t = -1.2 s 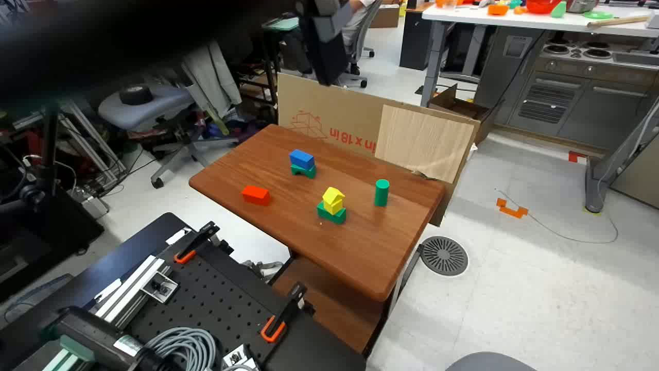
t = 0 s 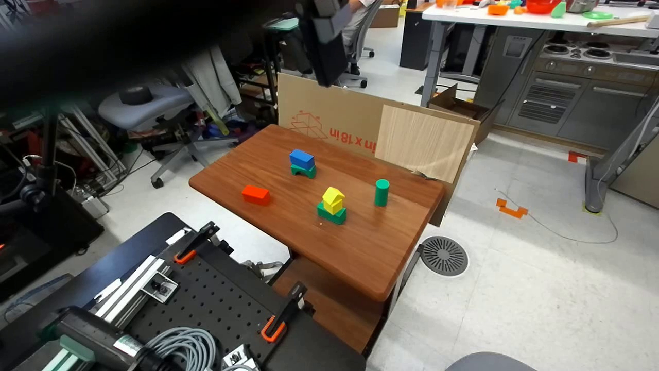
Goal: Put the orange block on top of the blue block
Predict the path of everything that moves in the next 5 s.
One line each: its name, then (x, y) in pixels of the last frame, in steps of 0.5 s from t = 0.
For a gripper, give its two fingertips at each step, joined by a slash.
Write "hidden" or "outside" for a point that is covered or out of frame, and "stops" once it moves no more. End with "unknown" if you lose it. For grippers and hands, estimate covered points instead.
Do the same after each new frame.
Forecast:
orange block: (255, 195) (255, 195) (255, 195) (255, 195) (255, 195) (255, 195) (255, 195) (255, 195) (255, 195) (257, 194) (269, 178)
gripper: (332, 80)/(248, 62) (318, 140)/(256, 122) (286, 182)/(239, 170) (266, 183)/(225, 175) (258, 185)/(223, 177) (262, 190)/(230, 183) (260, 194)/(229, 188) (264, 198)/(233, 192) (266, 198)/(237, 193) (269, 200)/(249, 196) (284, 190)/(264, 186)

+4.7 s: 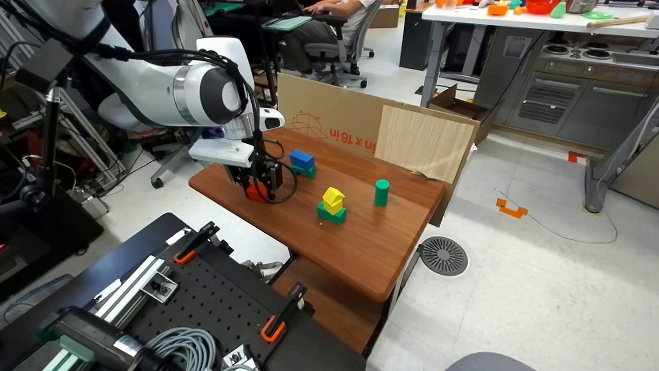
orange block: (258, 194) (275, 171) (285, 153) (294, 135) (296, 139) (297, 145) stops
gripper: (272, 198)/(251, 195) (290, 178)/(269, 175) (300, 145)/(279, 141) (307, 140)/(287, 137) (311, 145)/(292, 142) (311, 155)/(291, 151) (311, 157)/(291, 153) (308, 153)/(287, 150) (311, 154)/(290, 151) stops

